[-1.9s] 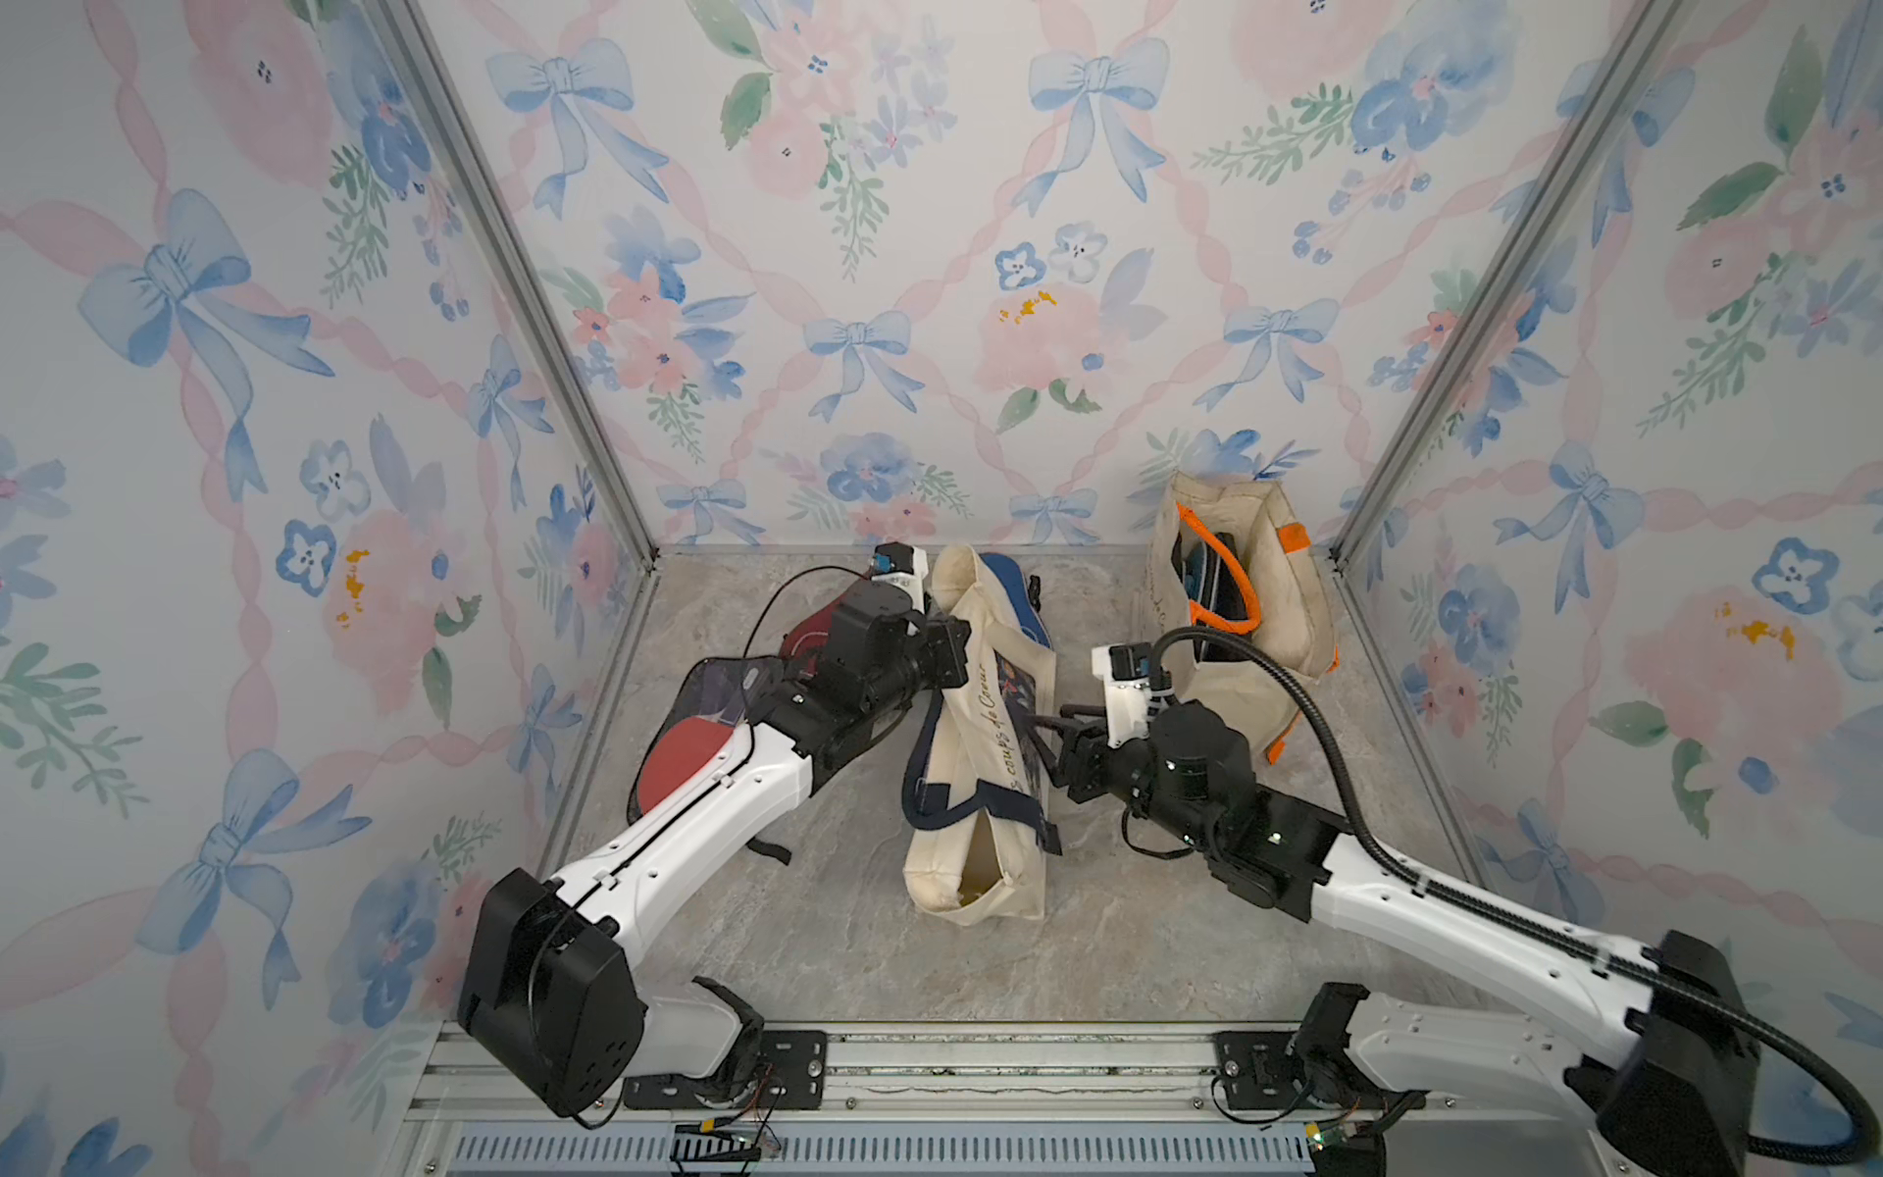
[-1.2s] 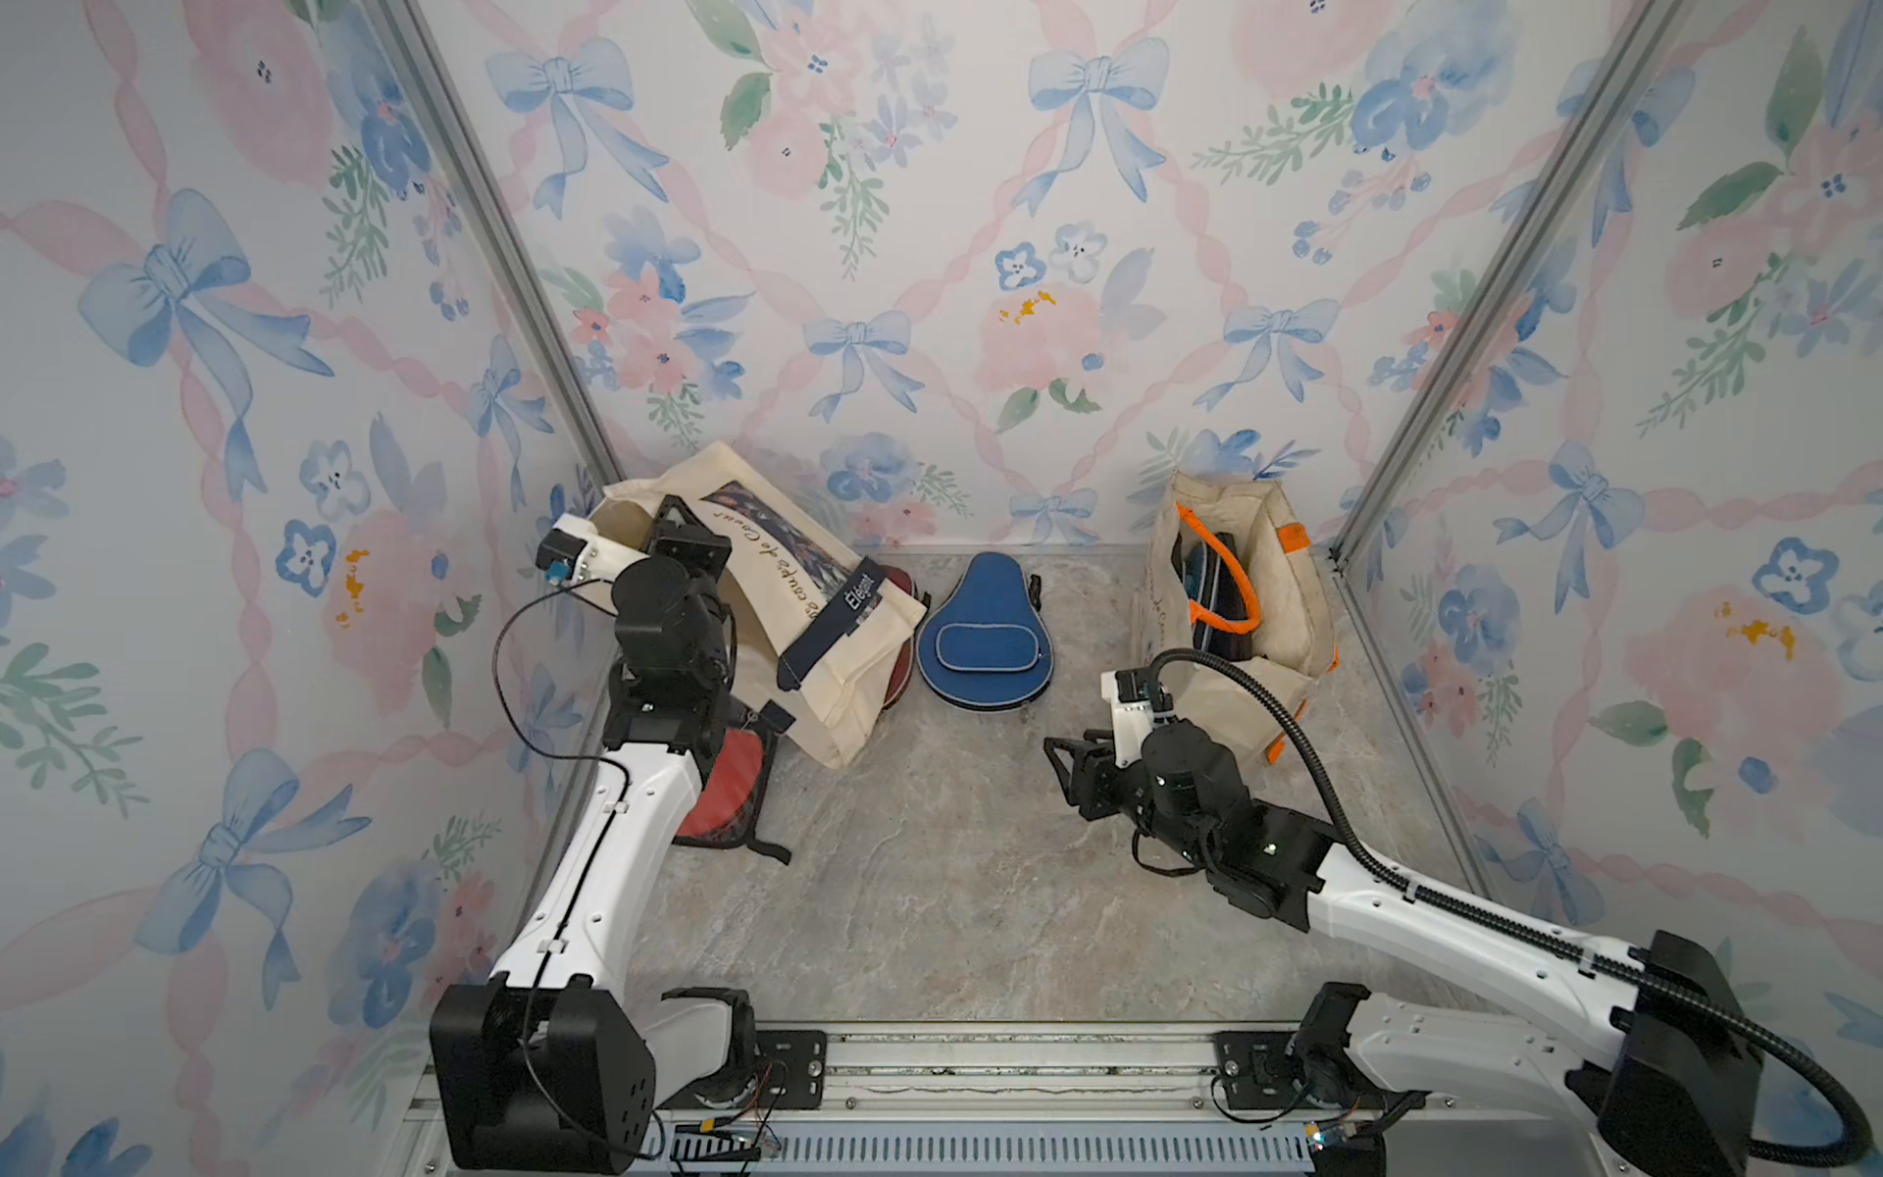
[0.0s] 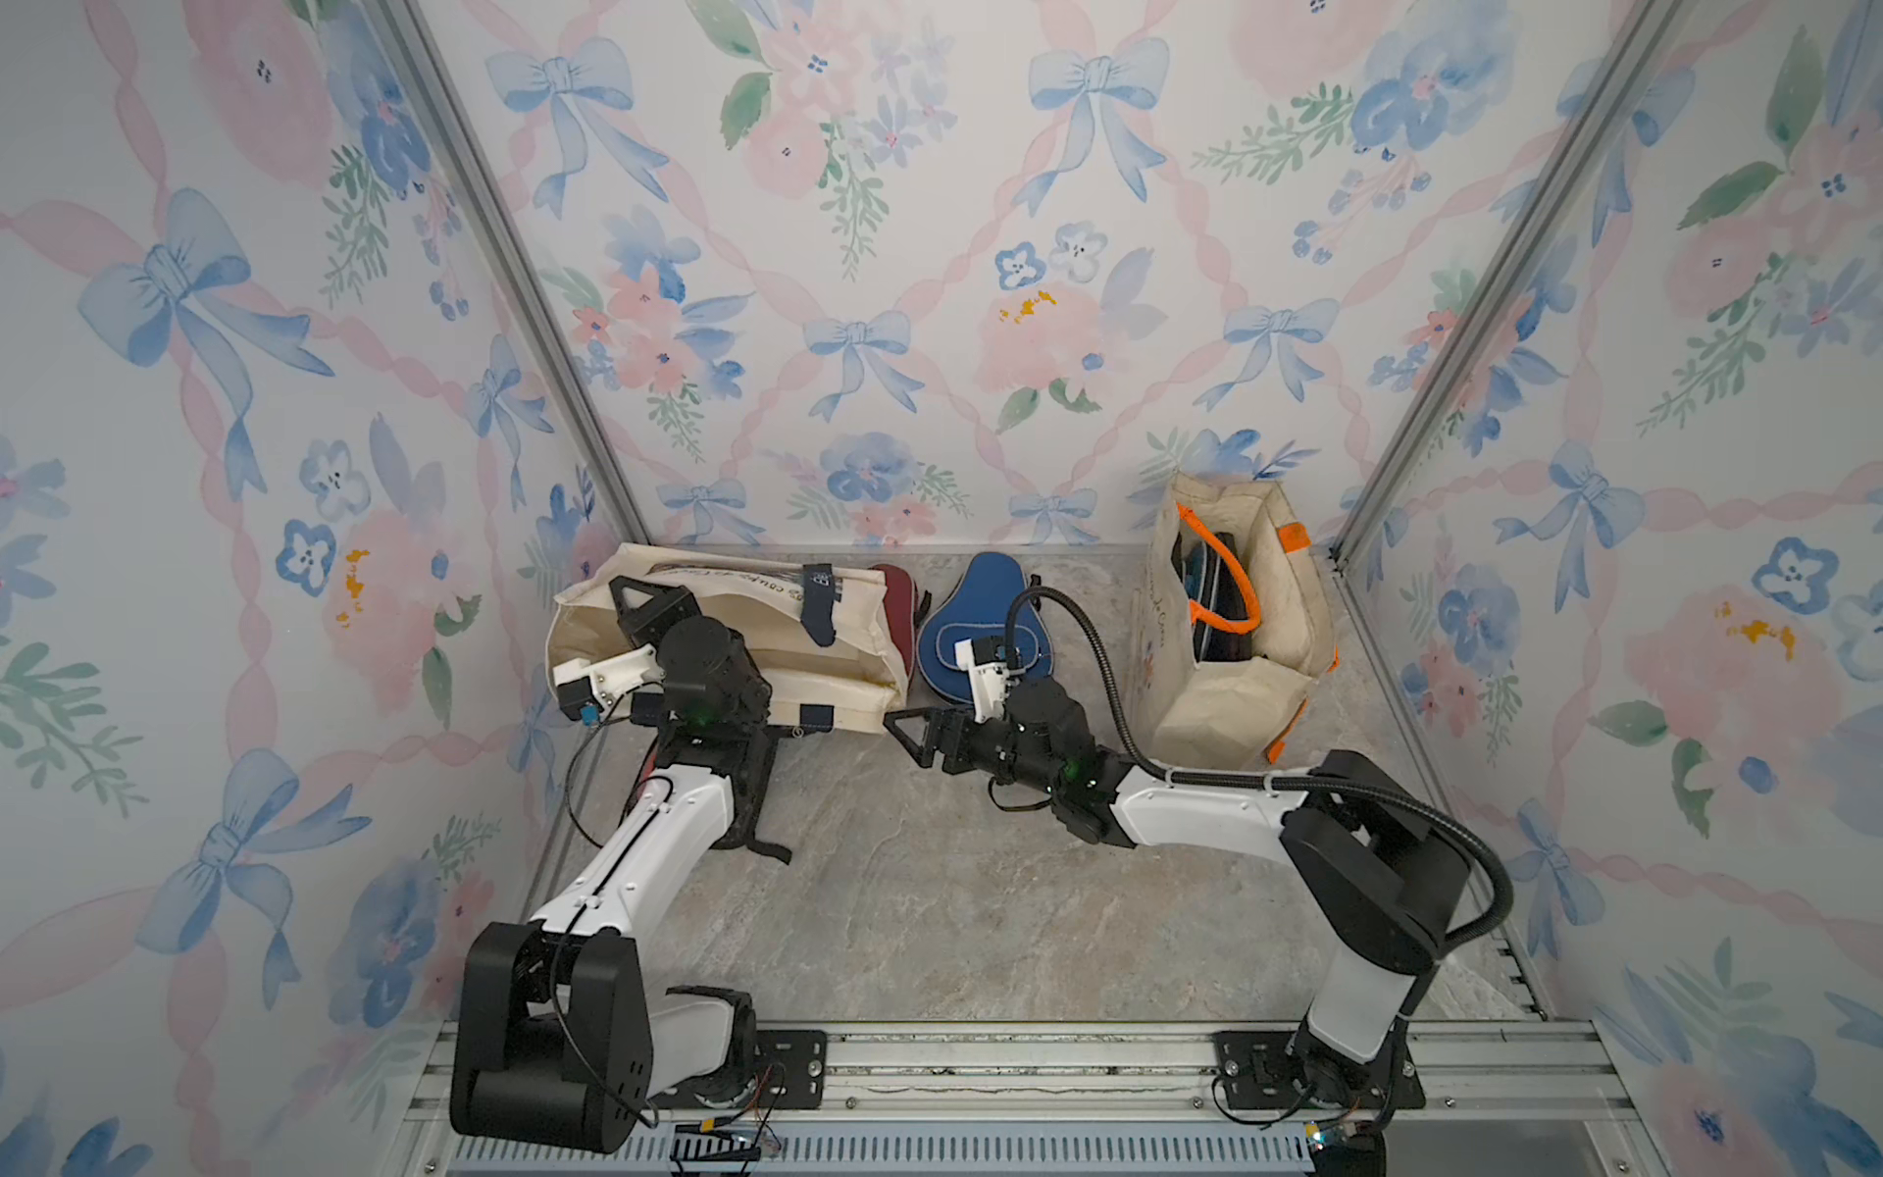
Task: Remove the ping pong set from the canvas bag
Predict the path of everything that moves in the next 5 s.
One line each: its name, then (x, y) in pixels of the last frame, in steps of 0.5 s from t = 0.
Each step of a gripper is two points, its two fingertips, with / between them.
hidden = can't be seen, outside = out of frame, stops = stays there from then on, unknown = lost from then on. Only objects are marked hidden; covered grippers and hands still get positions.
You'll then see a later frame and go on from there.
canvas tote with navy handles and floral print: (730, 636) (711, 615) (702, 609) (705, 605) (712, 609) (697, 587) (678, 583) stops
robot's left gripper: (620, 584)/(617, 579) (616, 577)/(614, 572) (599, 572)/(598, 567) (613, 582)/(613, 577) (623, 600)/(624, 596) (623, 587)/(647, 540) (645, 538)/(698, 504) (793, 525)/(871, 524) (982, 533)/(1062, 558) (1174, 528)/(1246, 588) (1222, 547)/(1254, 618)
robot's right gripper: (886, 721)/(923, 716) (839, 646)/(839, 646) (801, 544)/(801, 545) (814, 543)/(815, 543) (806, 557)/(817, 556) (825, 536)/(862, 541) (826, 546)/(862, 547) (959, 559)/(1020, 551) (1247, 566)/(1324, 591) (1292, 625)/(1357, 665) (1312, 642)/(1363, 680)

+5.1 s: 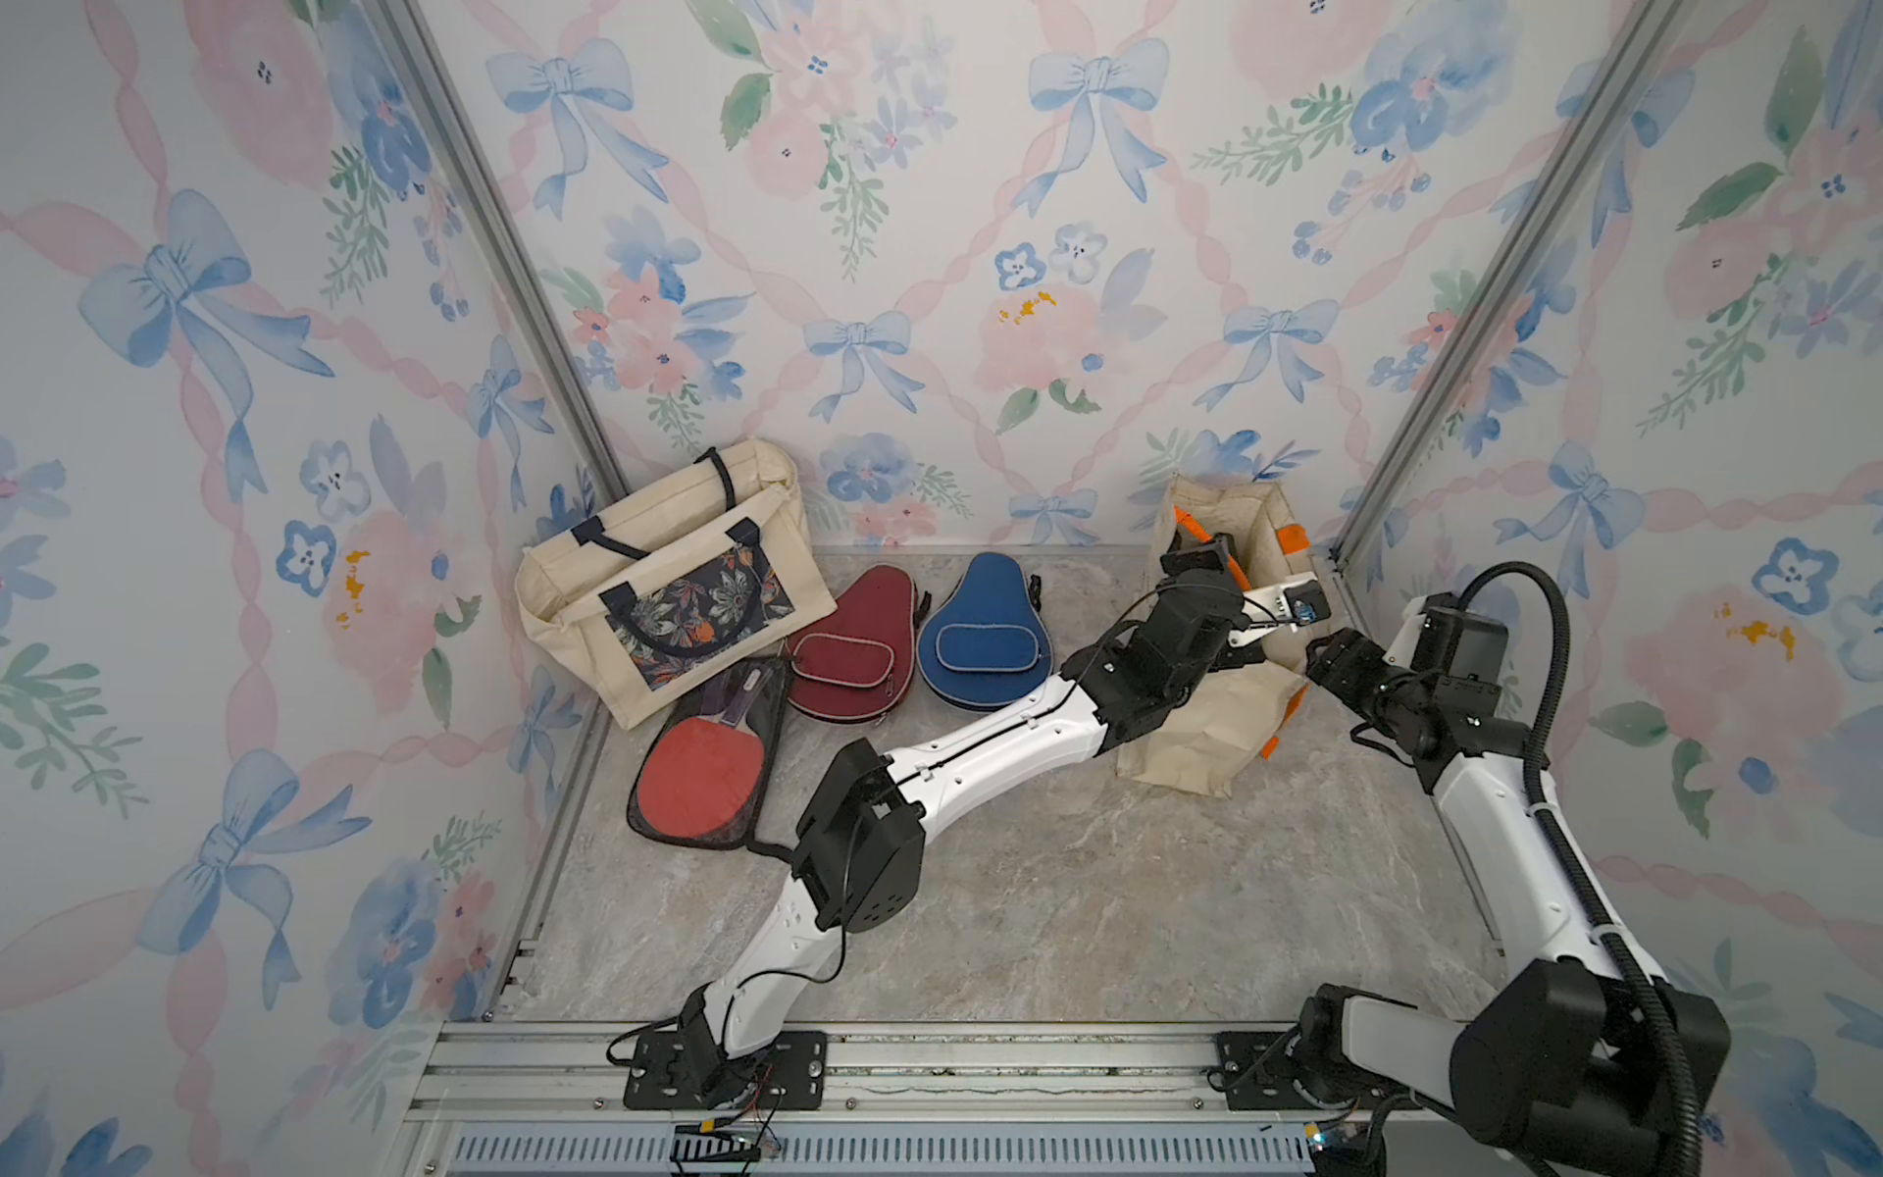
canvas tote with orange handles: (1227, 633) (1221, 633) (1221, 633) (1221, 633) (1219, 633) (1216, 633) (1213, 630) (1212, 630) (1206, 630) (1199, 635) (1193, 652)
black ping pong set case with clear front and red paddle: (1195, 586) (1186, 588) (1183, 588) (1180, 588) (1180, 588) (1180, 588) (1177, 586) (1174, 586) (1183, 588) (1175, 593) (1165, 611)
robot's left gripper: (1222, 540)/(1250, 612) (1199, 552)/(1214, 624) (1194, 575)/(1201, 648) (1198, 598)/(1197, 670) (1207, 585)/(1210, 634) (1165, 530)/(1195, 571) (1025, 485)/(1091, 507) (1040, 489)/(1117, 509) (1117, 536)/(1185, 557) (1132, 534)/(1180, 543) (1160, 548)/(1163, 549)
robot's right gripper: (1312, 647)/(1357, 681) (1301, 662)/(1308, 667) (1299, 665)/(1300, 665) (1300, 666)/(1301, 666) (1302, 663)/(1303, 664) (1302, 664)/(1303, 665) (1297, 665)/(1297, 665) (1287, 663)/(1288, 664) (1260, 660)/(1261, 661) (1250, 668)/(1251, 669) (1254, 677)/(1255, 678)

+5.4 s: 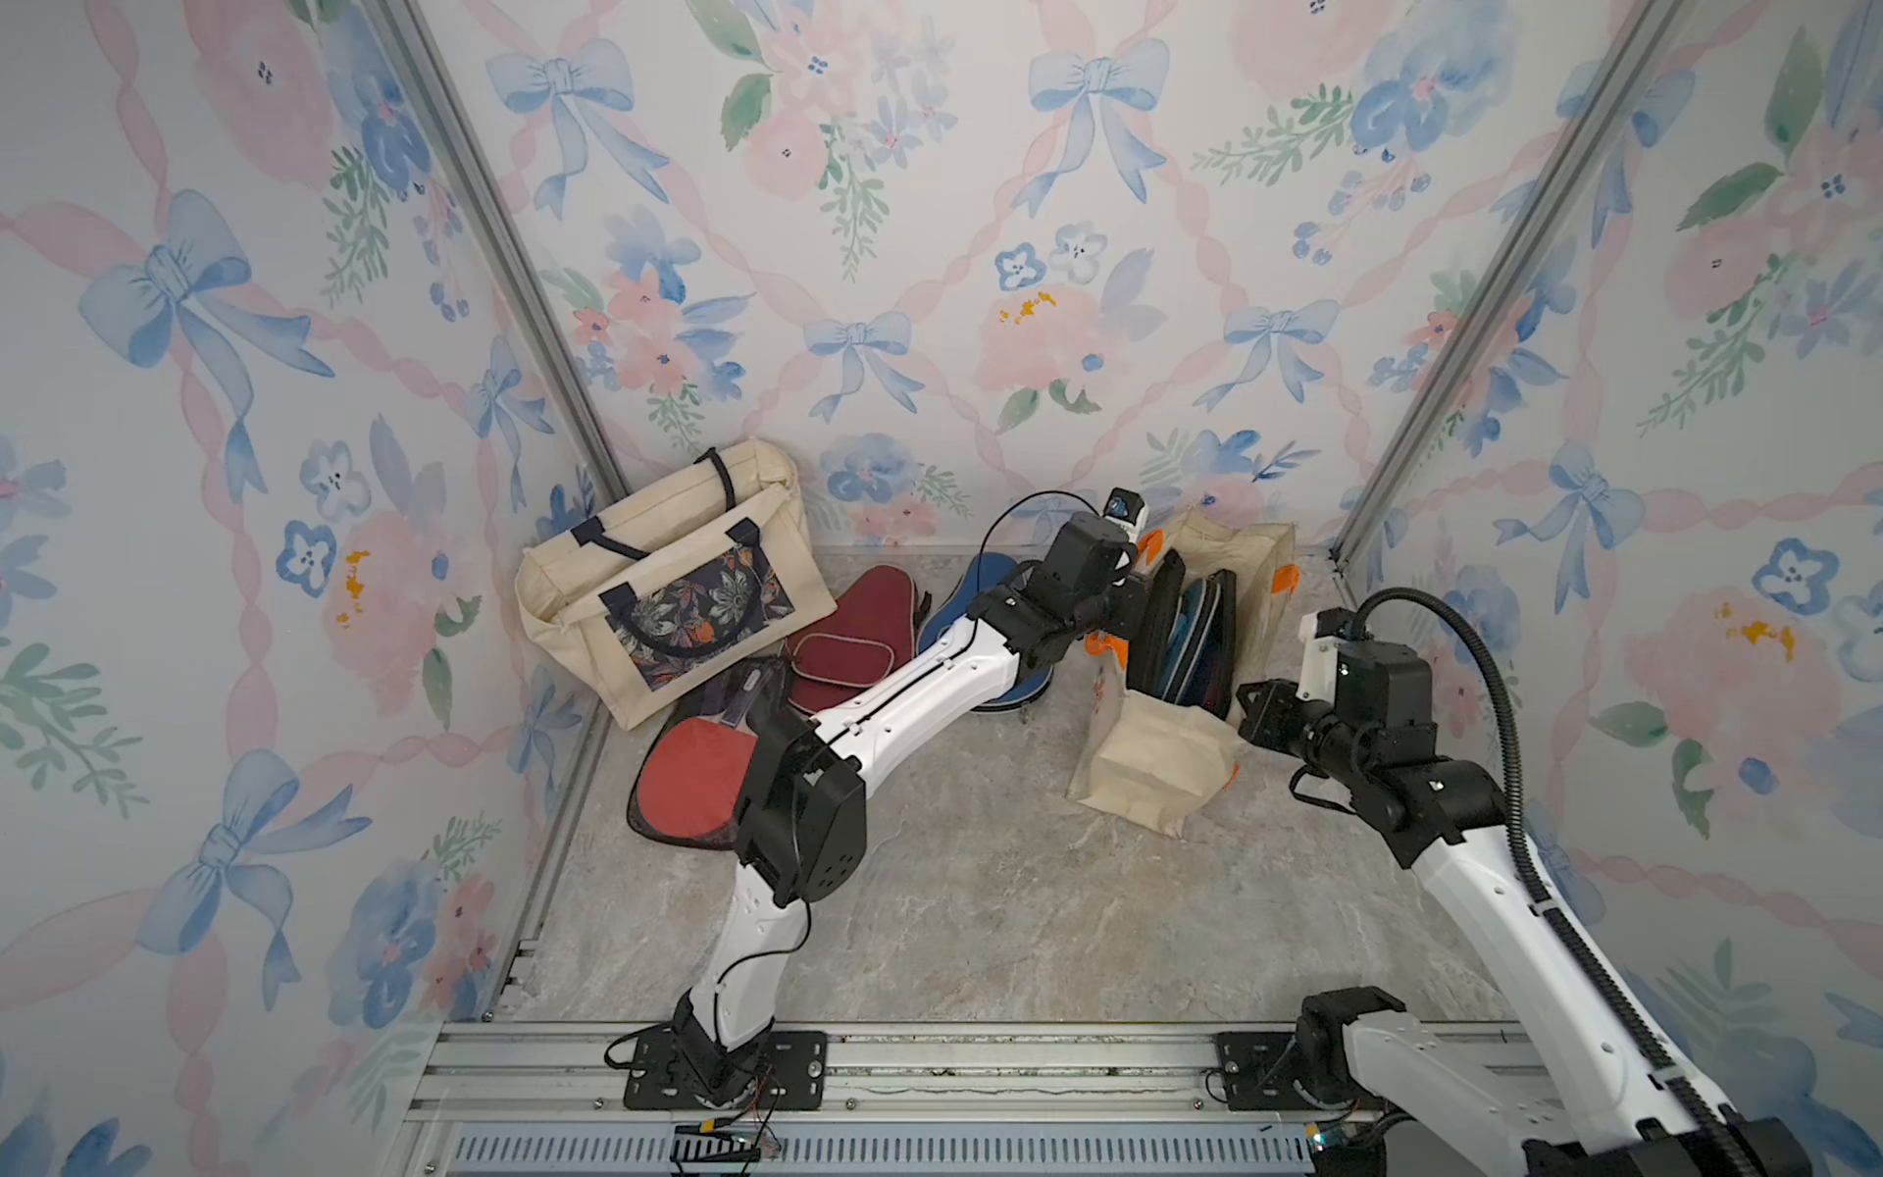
canvas tote with orange handles: (1189, 668) (1144, 685) (1141, 684) (1146, 687) (1153, 694) (1136, 728) (1103, 767) (1097, 796) stops
teal paddle case: (1192, 644) (1142, 658) (1139, 657) (1142, 661) (1148, 670) (1134, 702) (1105, 743) (1102, 766) stops
black ping pong set case with clear front and red paddle: (1156, 627) (1109, 641) (1104, 639) (1107, 647) (1113, 662) (1093, 694) (1061, 734) (1064, 766) (1062, 774) stops
dark glossy paddle case with red trim: (1215, 644) (1174, 655) (1171, 656) (1174, 660) (1180, 668) (1164, 701) (1135, 743) (1129, 771) stops
robot's left gripper: (1131, 577)/(1134, 578) (1095, 581)/(1126, 594) (1060, 575)/(1109, 593) (1083, 609)/(1098, 614) (1107, 609)/(1110, 611) (1066, 643)/(1069, 644) (1026, 667)/(1029, 669) (1039, 701)/(1041, 703) (1030, 707)/(1033, 709) stops
robot's right gripper: (1244, 691)/(1245, 692) (1216, 706)/(1217, 706) (1215, 706)/(1215, 706) (1213, 706)/(1214, 706) (1221, 702)/(1269, 707) (1255, 698)/(1325, 707) (1144, 714)/(1202, 706) (1103, 717)/(1156, 716) (1095, 742)/(1142, 744) (1083, 746)/(1114, 750) (1095, 740)/(1106, 741)

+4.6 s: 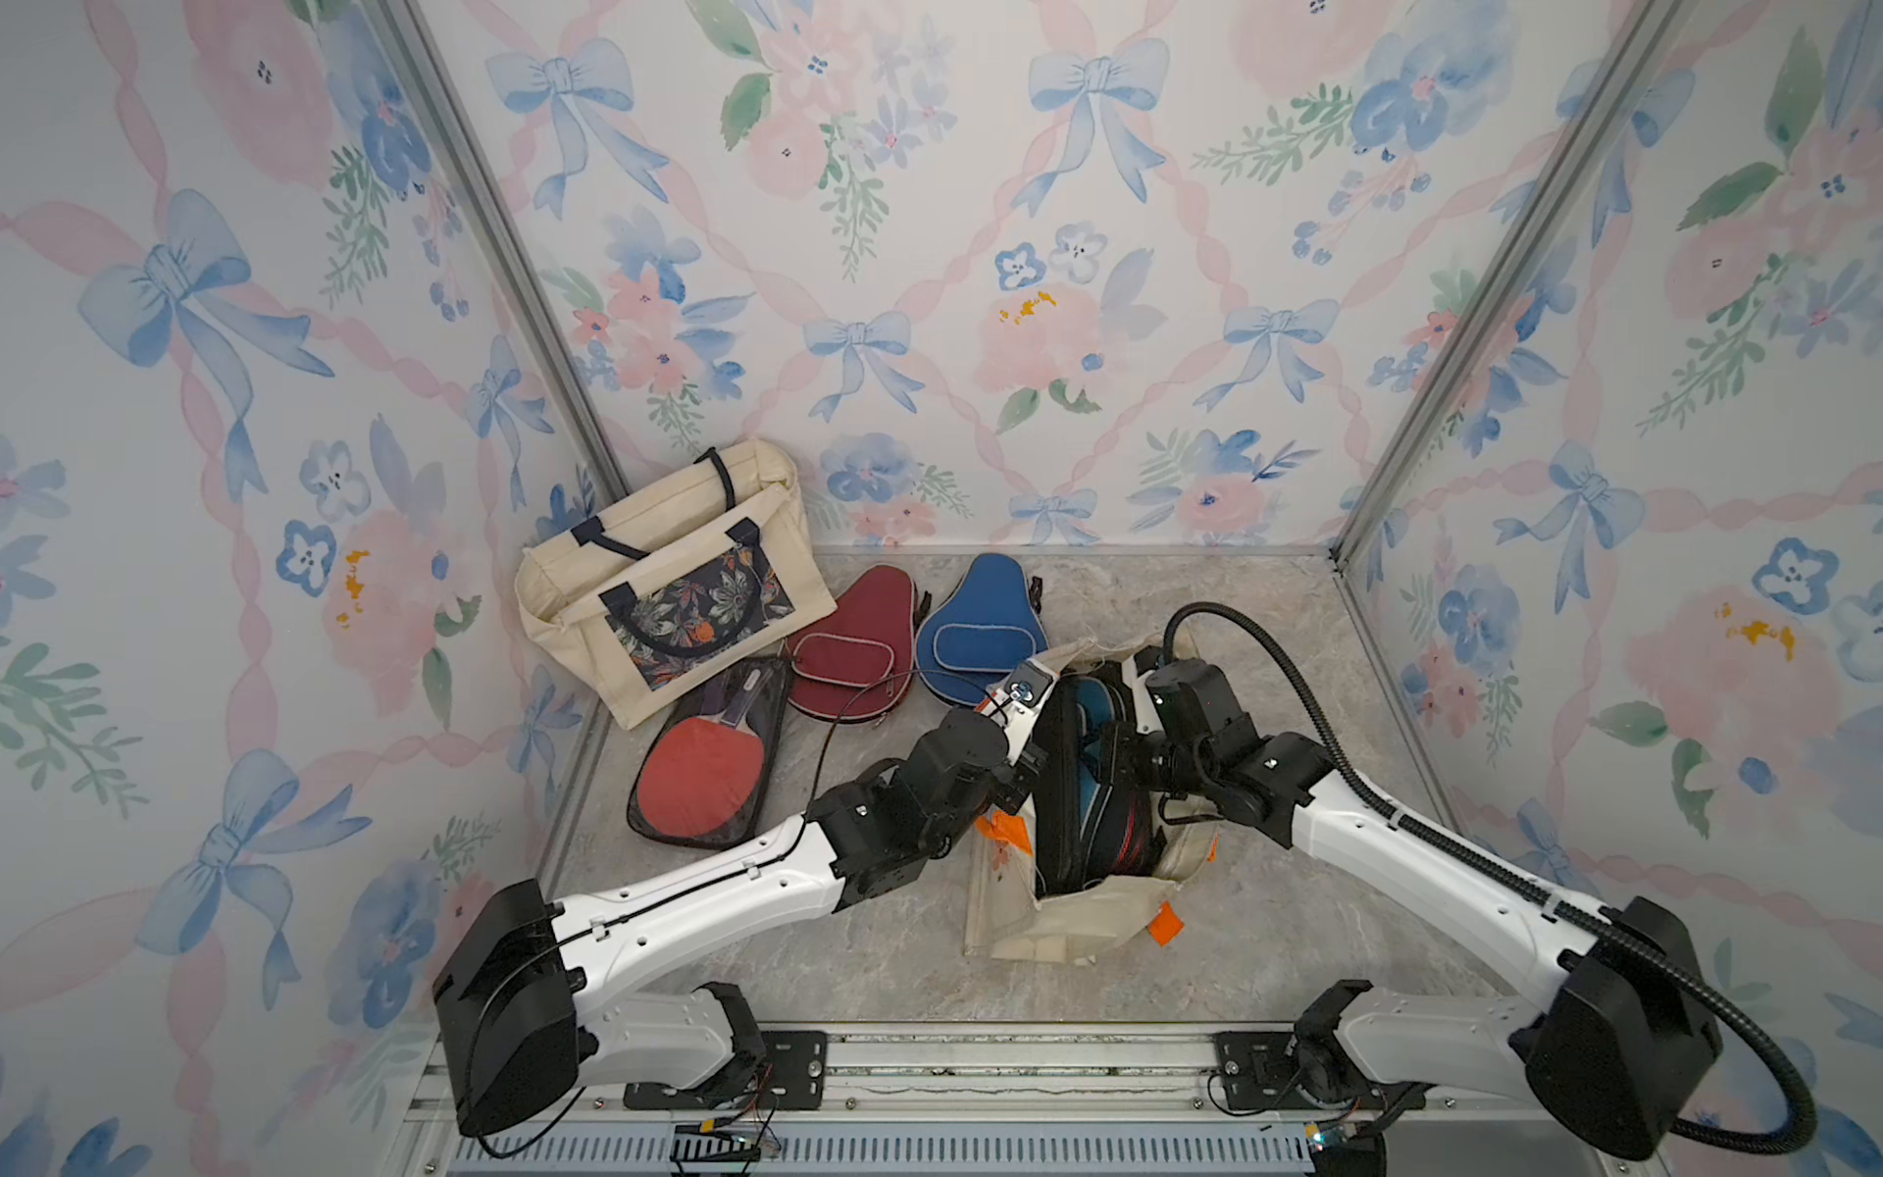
teal paddle case: (1097, 774) (1097, 769) (1118, 736) (1179, 636) (1299, 588) (1275, 612) (1209, 619) (1153, 627) (1127, 639) stops
robot's left gripper: (1028, 713)/(1031, 715) (1029, 714)/(1032, 716) (1018, 707)/(1021, 709) (1000, 685)/(1003, 686) (1002, 685)/(1005, 686) (1005, 686)/(1007, 687) (1006, 686)/(1008, 687) (1005, 684)/(1007, 686) (1002, 683)/(1005, 684) (1008, 686)/(1011, 687) (1055, 716)/(1058, 718)
robot's right gripper: (1080, 748)/(1109, 751) (1104, 735)/(1115, 736) (1136, 713)/(1146, 712) (1226, 611)/(1235, 610) (1375, 556)/(1382, 559) (1315, 594)/(1319, 597) (1239, 607)/(1243, 609) (1197, 602)/(1203, 607) (1187, 606)/(1226, 637) (1212, 620)/(1265, 638) (1122, 749)/(1171, 756)

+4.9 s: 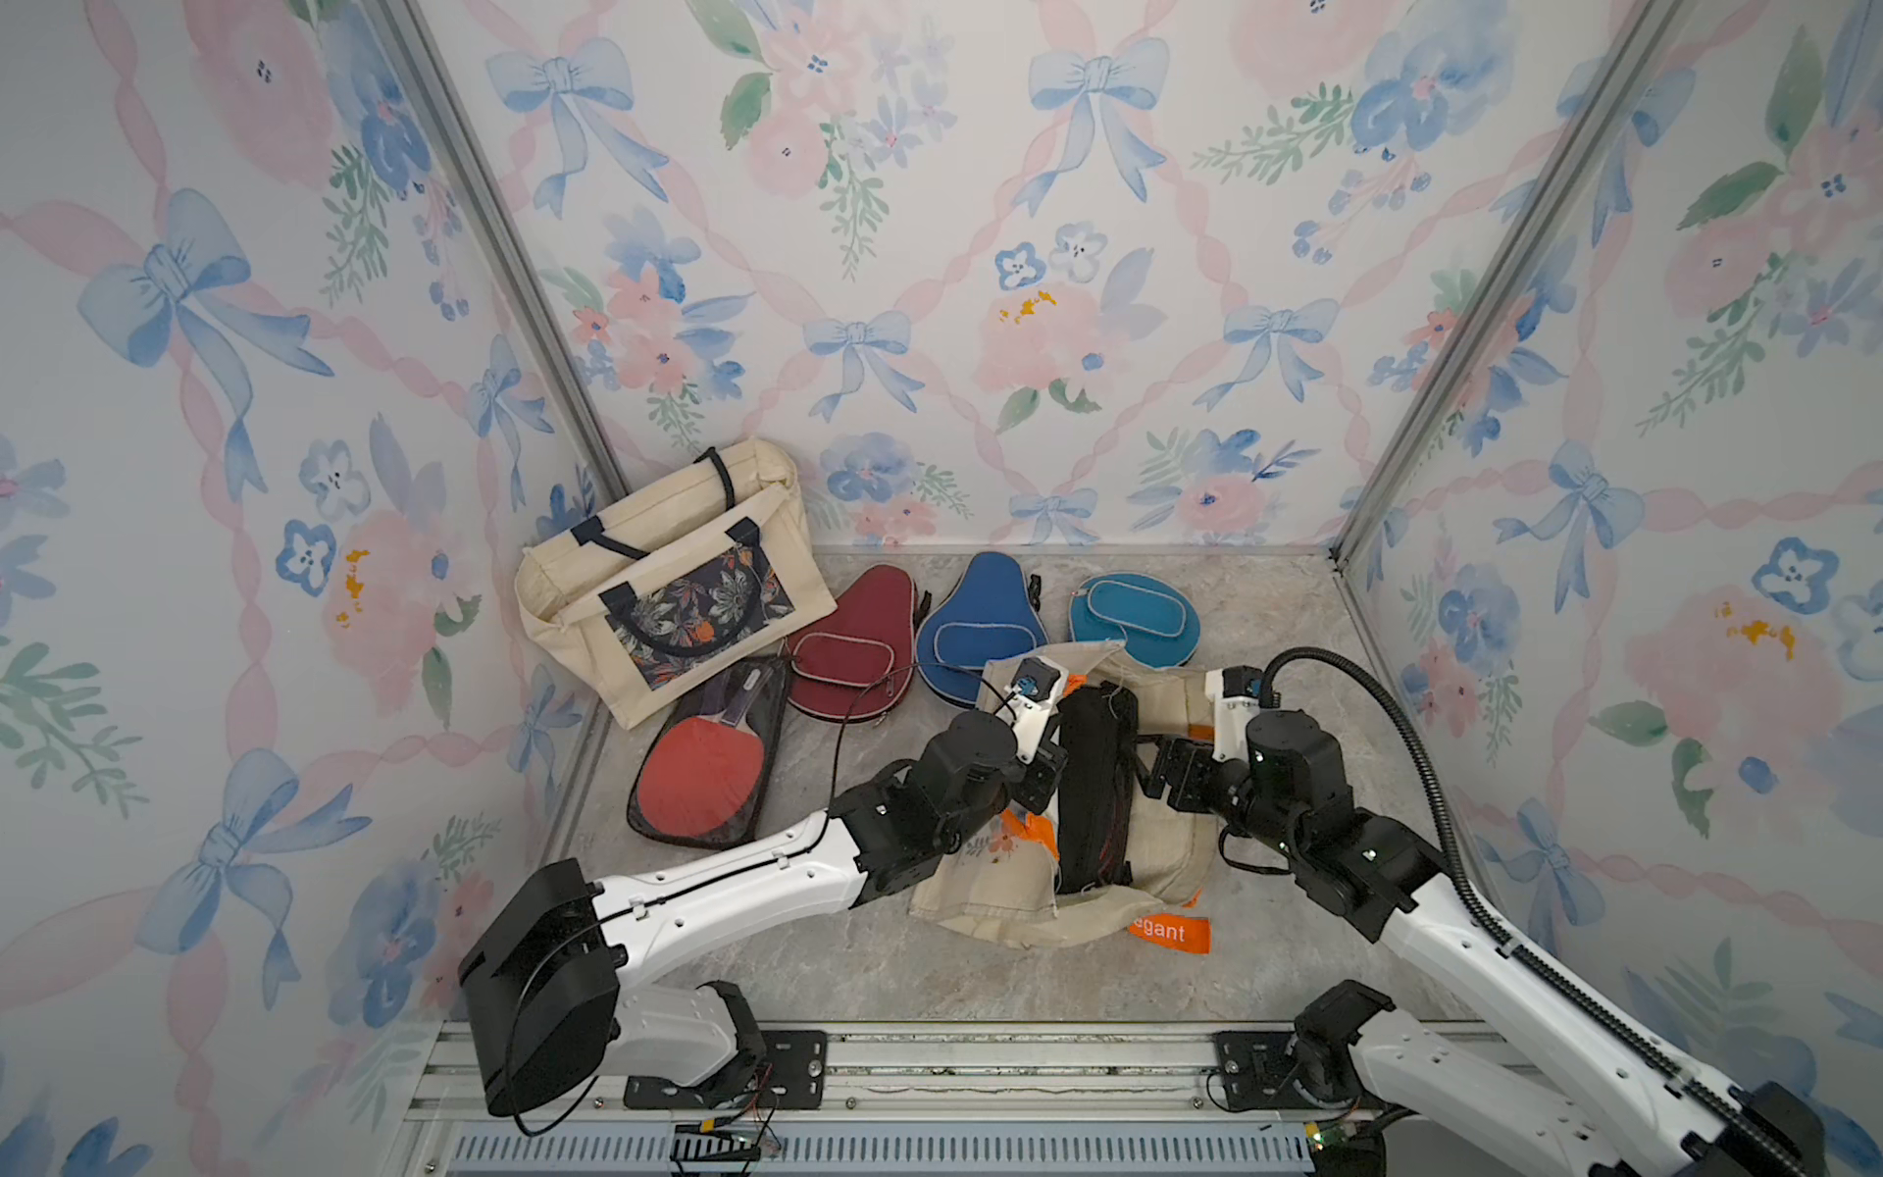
black ping pong set case with clear front and red paddle: (1092, 786) (1096, 786) (1097, 786) (1094, 788) (1090, 791) (1092, 787) (1111, 768) (1143, 744) (1225, 684) (1306, 624) (1283, 620)
robot's right gripper: (1126, 742)/(1176, 749) (1088, 756)/(1134, 769) (1068, 749)/(1113, 762) (1058, 752)/(1105, 766) (1038, 742)/(1061, 749) (1044, 742)/(1052, 743) (1106, 732)/(1115, 731) (1162, 715)/(1172, 713) (1274, 673)/(1286, 673) (1322, 583)/(1337, 582) (1253, 565)/(1265, 561)

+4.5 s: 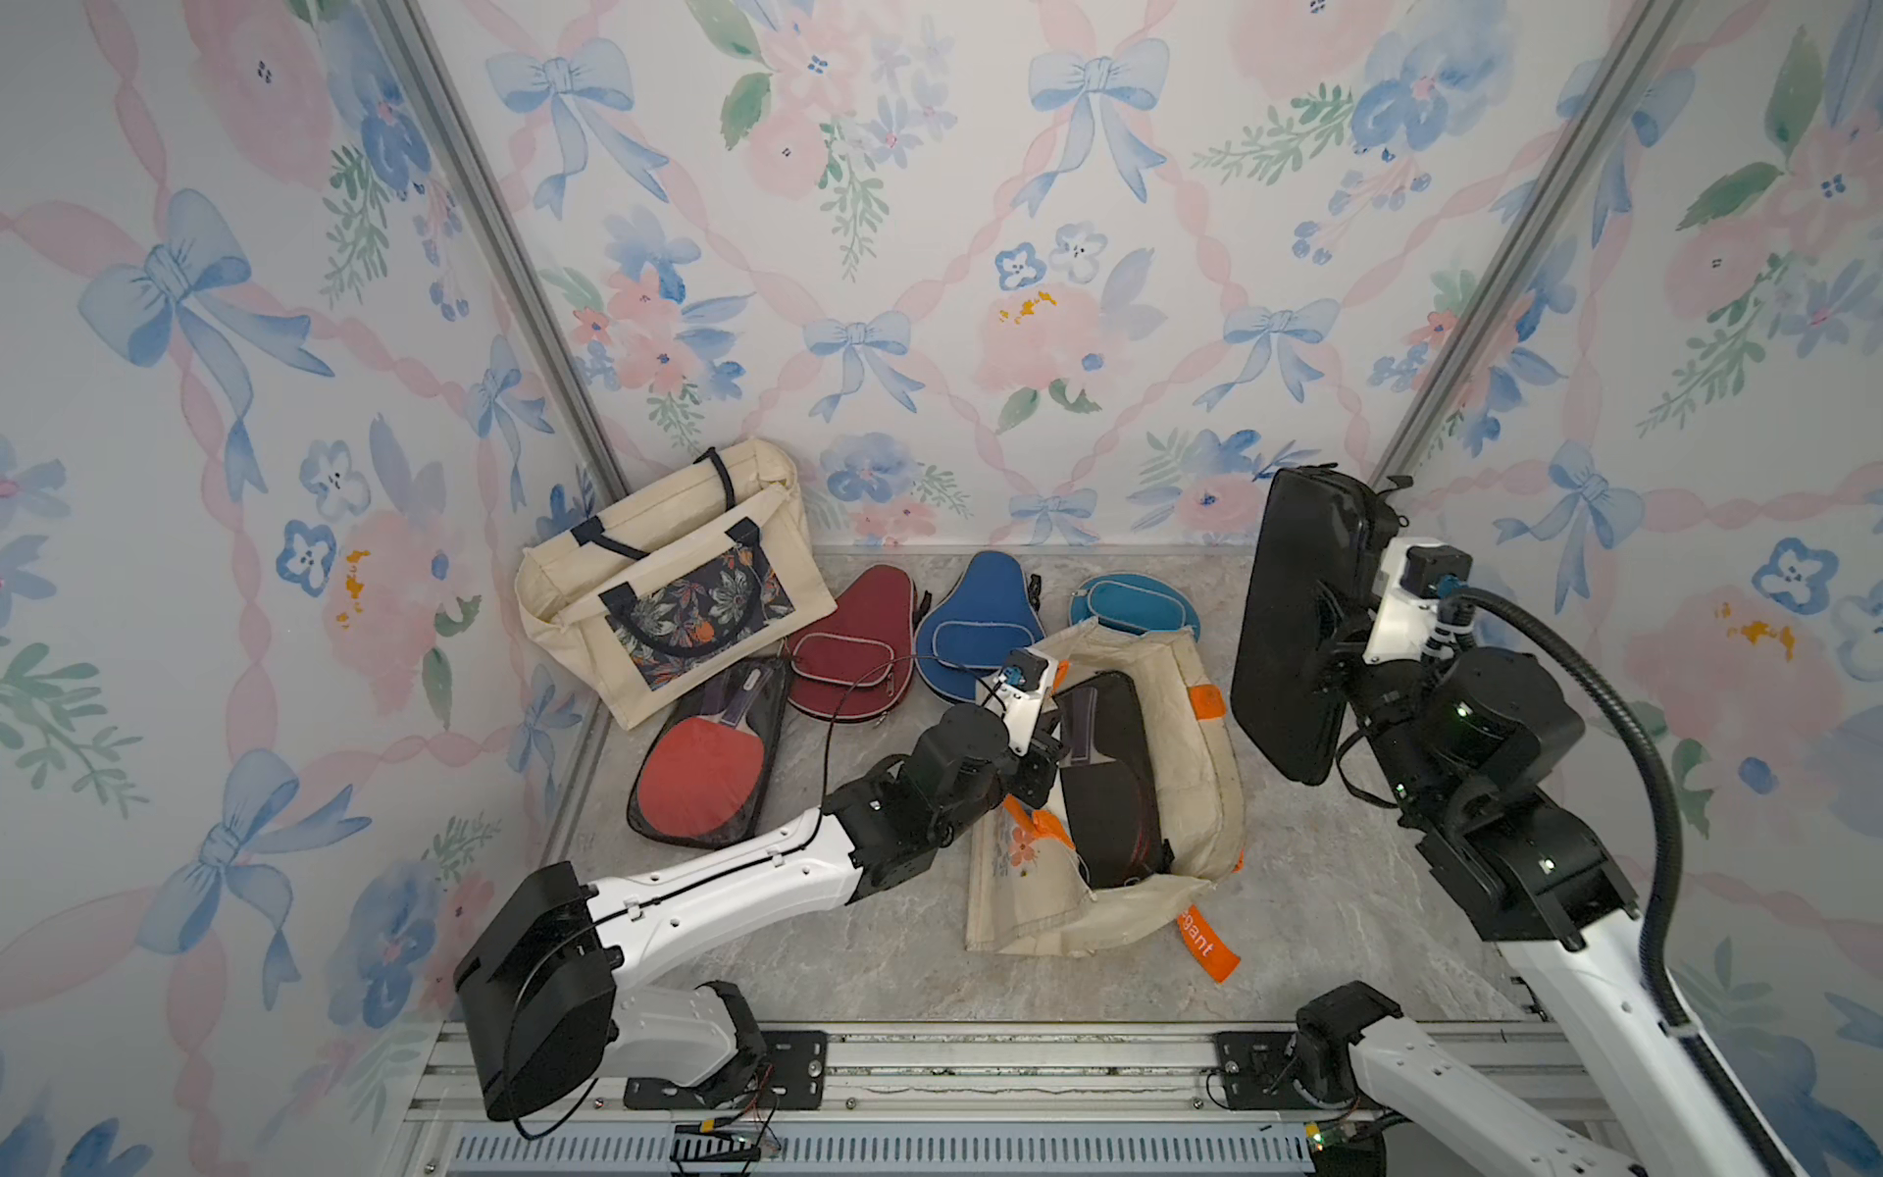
canvas tote with orange handles: (1103, 794) (1067, 792) (1030, 790) (1003, 792) stops
black ping pong set case with clear front and red paddle: (1306, 624) (1283, 620) (1259, 615) (1247, 618) (1253, 629) (1262, 639) stops
dark glossy paddle case with red trim: (1109, 777) (1076, 773) (1042, 768) (1021, 765) stops
robot's left gripper: (1055, 713)/(1058, 714) (1041, 704)/(1044, 705) (999, 672)/(1002, 674) (991, 668)/(994, 669) stops
robot's right gripper: (1322, 583)/(1337, 582) (1253, 565)/(1265, 561) (1239, 564)/(1249, 560) (1231, 581)/(1239, 576) (1216, 600)/(1243, 586) (1203, 592)/(1249, 577) (1219, 598)/(1267, 598) (1194, 569)/(1240, 572) (1185, 586)/(1230, 587) (1199, 592)/(1246, 592) (1210, 594)/(1256, 598)

